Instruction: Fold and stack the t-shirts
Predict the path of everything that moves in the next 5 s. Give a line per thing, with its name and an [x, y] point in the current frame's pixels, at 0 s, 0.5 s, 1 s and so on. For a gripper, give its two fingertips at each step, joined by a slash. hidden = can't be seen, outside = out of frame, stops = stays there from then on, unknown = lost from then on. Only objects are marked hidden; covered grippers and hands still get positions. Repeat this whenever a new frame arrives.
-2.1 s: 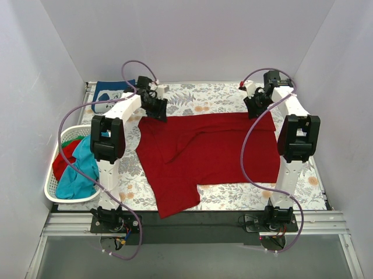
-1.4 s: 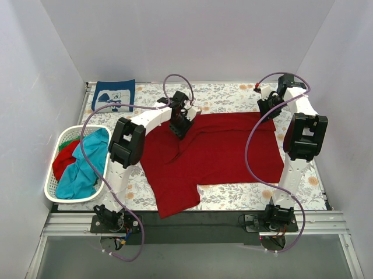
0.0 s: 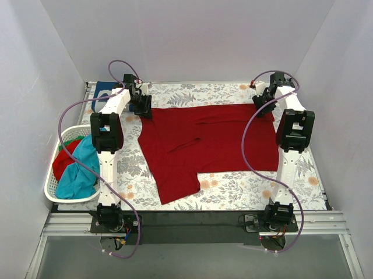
robot's left gripper: [147, 118]/[152, 118] [144, 122]/[153, 125] [149, 151]/[155, 156] [148, 151]/[154, 157] [147, 151]/[154, 158] [151, 160]/[156, 167] [157, 170]/[160, 177] [157, 177]/[158, 181] [153, 185]/[154, 185] [152, 173]/[153, 174] [152, 152]/[153, 152]
robot's right gripper: [258, 117]/[261, 115] [258, 121]/[268, 111] [269, 168]/[271, 162] [272, 168]/[274, 162] [277, 173]/[279, 166] [279, 166]/[279, 166] [278, 166]/[278, 166] [277, 166]/[277, 166] [278, 167]/[278, 167] [282, 158]/[282, 158] [281, 143]/[281, 143]

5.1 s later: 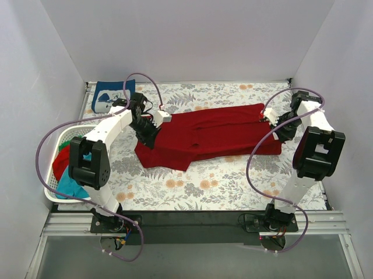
robot's left gripper: [153, 148]/[153, 148] [155, 139]/[155, 139] [152, 134]/[153, 134] [153, 133]/[153, 133] [153, 132]/[153, 132] [152, 132]/[152, 132] [149, 130]/[153, 133] [143, 144]/[149, 147] [144, 157]/[148, 158] [143, 162]/[145, 162] [147, 147]/[152, 148]
robot's right gripper: [281, 142]/[281, 142] [276, 138]/[276, 138] [274, 134]/[274, 134] [273, 131]/[273, 131] [272, 131]/[272, 131] [270, 129]/[270, 129] [270, 129]/[272, 123] [271, 136]/[275, 132] [267, 143]/[270, 141] [271, 151]/[273, 149] [239, 132]/[243, 128]

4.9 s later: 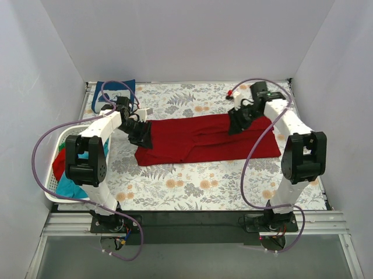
robot's left gripper: [147, 148]/[153, 148] [148, 152]/[154, 151] [146, 148]/[153, 147] [145, 148]/[152, 147] [146, 147]/[152, 147] [147, 150]/[152, 149] [148, 153]/[153, 152] [151, 151]/[154, 151] [153, 137]/[154, 137] [156, 131]/[156, 131] [152, 122]/[157, 121]
robot's right gripper: [229, 134]/[233, 131] [185, 158]/[189, 153] [180, 164]/[187, 159] [181, 160]/[184, 159] [180, 152]/[180, 152] [181, 145]/[181, 145] [182, 144]/[182, 144] [182, 144]/[182, 144] [185, 141]/[185, 141] [188, 138]/[188, 138] [189, 132]/[193, 133]

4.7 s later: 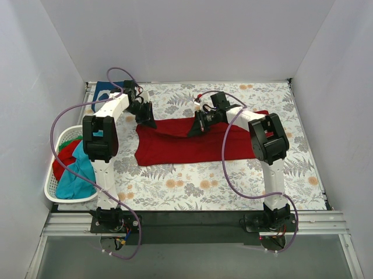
dark red t-shirt: [207, 138] [207, 138] [207, 138] [206, 140] [204, 145] [203, 146] [202, 148] [196, 153] [196, 155] [196, 151] [196, 145]
robot's left gripper: [156, 128]/[157, 128] [150, 120]/[155, 118] [157, 133]/[161, 132] [159, 141]/[163, 140] [164, 115]/[168, 115] [159, 113]/[165, 113] [159, 129]/[164, 129] [171, 114]/[178, 116] [168, 119]/[175, 120] [166, 131]/[173, 132] [167, 120]/[174, 120]
robot's right gripper: [188, 136]/[188, 136] [192, 130]/[197, 130] [211, 127]/[214, 126] [240, 128]/[243, 127] [243, 156]/[244, 155] [243, 144]/[243, 143] [239, 162]/[239, 162] [219, 167]/[220, 166] [208, 128]/[208, 127] [202, 124]/[203, 123] [212, 117]/[212, 117]

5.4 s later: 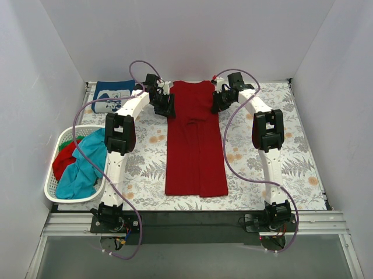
dark red t-shirt: [195, 141] [194, 139] [194, 139] [194, 139] [194, 139] [194, 139] [194, 139] [194, 139] [194, 138] [193, 136] [192, 131]
robot's left gripper: [168, 117]/[175, 117] [166, 113]/[177, 113] [162, 116]/[171, 120] [165, 169]/[166, 183] [168, 176]/[168, 190] [168, 178]/[168, 191] [169, 186]/[167, 198] [170, 188]/[170, 189] [170, 195]/[169, 196] [170, 184]/[170, 185] [172, 150]/[172, 151]
robot's right gripper: [213, 112]/[213, 111] [211, 109]/[216, 106] [216, 105]/[221, 100] [219, 181]/[219, 174] [218, 193]/[217, 185] [217, 191]/[216, 187] [216, 187]/[216, 187] [216, 187]/[216, 187] [220, 193]/[220, 193] [218, 180]/[218, 180] [219, 151]/[219, 151]

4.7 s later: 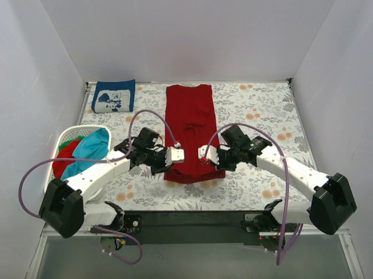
dark red t-shirt: [192, 135] [192, 128] [192, 123] stops
robot's left gripper: [171, 170]/[171, 172] [171, 141]/[172, 142] [170, 124]/[170, 125] [169, 120]/[169, 121] [165, 115]/[169, 121] [181, 141]/[188, 139] [191, 150]/[197, 145] [181, 158]/[187, 150] [181, 146]/[187, 141] [176, 152]/[181, 146] [170, 140]/[173, 141]
robot's right gripper: [218, 168]/[218, 168] [217, 142]/[217, 142] [215, 123]/[215, 123] [213, 117]/[213, 117] [215, 116]/[216, 105] [201, 134]/[206, 130] [195, 147]/[200, 150] [203, 148]/[207, 154] [204, 142]/[209, 145] [207, 148]/[212, 150] [216, 143]/[219, 138]

